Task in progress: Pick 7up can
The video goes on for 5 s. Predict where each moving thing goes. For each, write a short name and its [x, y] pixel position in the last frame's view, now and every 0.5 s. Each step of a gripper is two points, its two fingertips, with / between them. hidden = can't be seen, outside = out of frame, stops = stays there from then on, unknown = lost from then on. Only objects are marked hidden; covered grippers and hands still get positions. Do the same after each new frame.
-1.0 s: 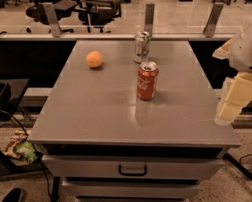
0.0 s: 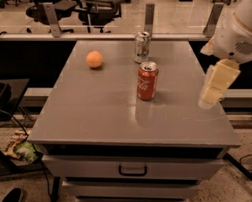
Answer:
robot gripper: [204, 106]/[203, 95] [187, 89]/[187, 79] [171, 73]/[172, 65] [156, 62]/[158, 55] [144, 56]/[148, 49] [137, 53]/[141, 46] [133, 52]/[137, 45] [130, 51]/[134, 44] [129, 49]/[134, 42] [130, 48]/[135, 41] [132, 46]/[136, 39]

